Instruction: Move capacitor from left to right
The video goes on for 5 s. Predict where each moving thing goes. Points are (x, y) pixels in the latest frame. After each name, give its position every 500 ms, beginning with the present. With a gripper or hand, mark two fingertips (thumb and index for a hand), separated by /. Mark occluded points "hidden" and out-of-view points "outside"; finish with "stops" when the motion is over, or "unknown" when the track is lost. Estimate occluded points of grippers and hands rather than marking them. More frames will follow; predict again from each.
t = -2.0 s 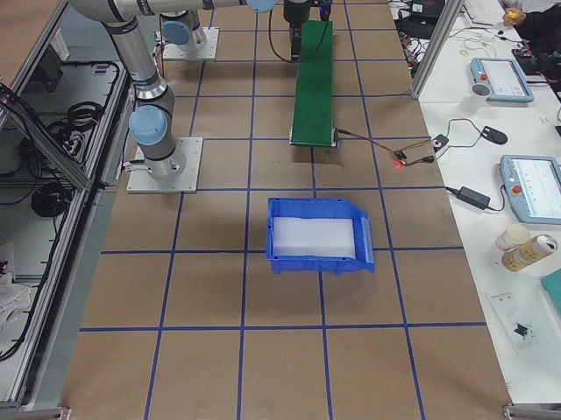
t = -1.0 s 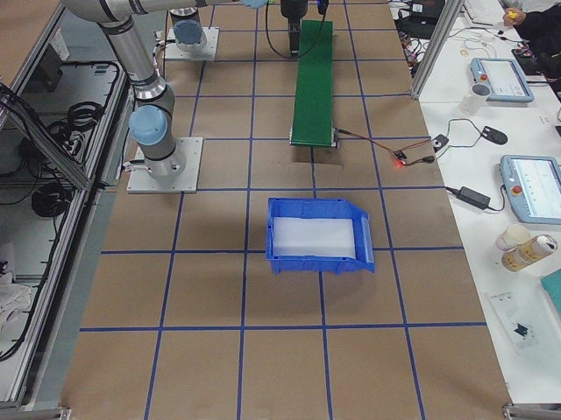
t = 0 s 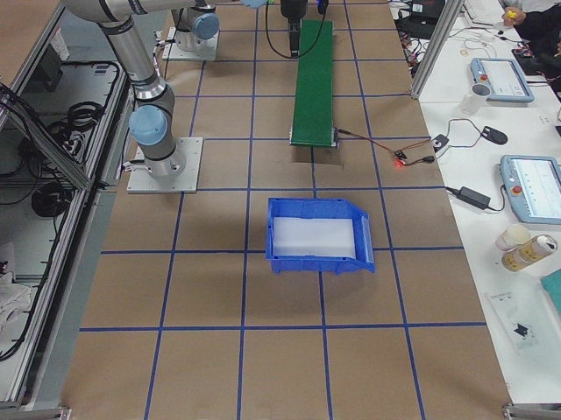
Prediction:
robot's left gripper: outside outside outside outside/(293, 6) outside/(291, 5) outside/(291, 5) (287, 1)/(291, 6) (288, 2)/(290, 5) outside outside/(307, 1) (317, 10)/(317, 14)
robot's right gripper: (295, 42)/(295, 59) (295, 43)/(295, 60) (299, 49)/(298, 66) stops

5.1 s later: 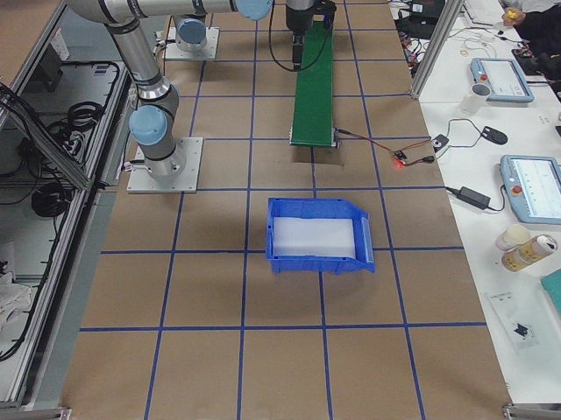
robot's left gripper: (318, 13)/(318, 17) (317, 21)/(318, 24) (317, 24)/(317, 27) (319, 25)/(321, 31) (317, 18)/(319, 28) outside/(303, 2) outside outside outside stops
robot's right gripper: (299, 52)/(297, 70) (299, 52)/(297, 70) (299, 52)/(297, 70) (300, 52)/(298, 70) (300, 52)/(299, 70) (309, 64)/(308, 81) (313, 89)/(313, 107) (312, 103)/(312, 120) (312, 106)/(312, 123) (311, 102)/(311, 120) (311, 100)/(310, 119)

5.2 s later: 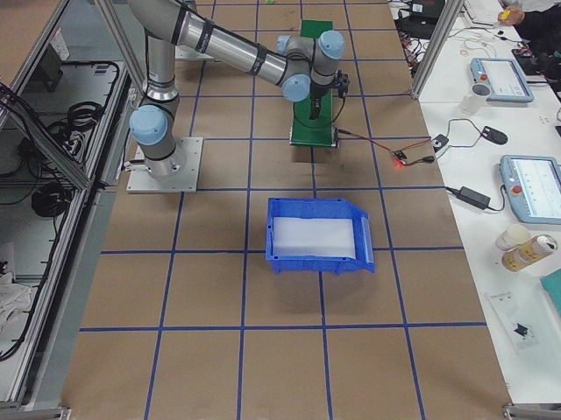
small dark capacitor: hidden hidden hidden hidden hidden hidden (314, 106) (314, 111) (316, 115) (321, 118) (329, 145)
small yellow part: (506, 15) (506, 15) (506, 16) (506, 16) (506, 16) (505, 16) (505, 17) (503, 23) (501, 28) stops
human hand: (507, 11)/(501, 17) (507, 12)/(501, 17) (507, 12)/(501, 18) (507, 12)/(501, 18) (507, 12)/(501, 18) (506, 12)/(501, 18) (506, 12)/(500, 16) (504, 8)/(498, 9) (500, 6)/(494, 3) (488, 7)/(478, 3) (492, 10)/(482, 7)
robot's right gripper: (312, 100)/(312, 118) (313, 102)/(312, 120) (313, 103)/(312, 121) (313, 103)/(312, 121) (314, 102)/(312, 121) (315, 102)/(313, 120) (315, 101)/(313, 120) (315, 103)/(314, 121) (314, 111)/(314, 123) (316, 116)/(317, 123) (332, 133)/(334, 139)

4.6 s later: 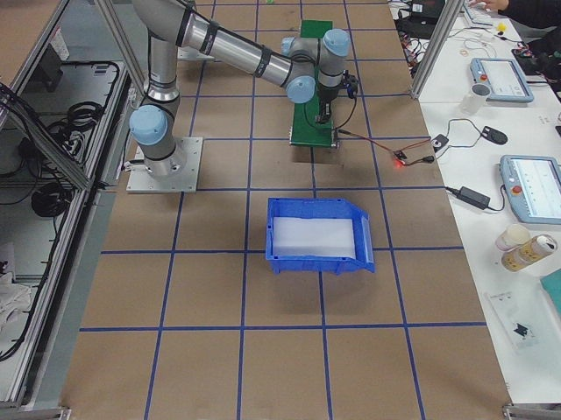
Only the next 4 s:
small dark capacitor: (323, 119) (331, 155) (331, 192) (323, 230) (323, 238) stops
human hand: (485, 8)/(473, 3) (494, 10)/(486, 8) (500, 15)/(493, 14) (503, 23)/(495, 23) stops
robot's right gripper: (322, 117)/(322, 123) (334, 144)/(336, 151) (326, 196)/(330, 204) (318, 230)/(322, 239) (315, 218)/(325, 238) (310, 158)/(325, 179) (302, 83)/(311, 101) (292, 46)/(297, 62) (289, 40)/(293, 56)

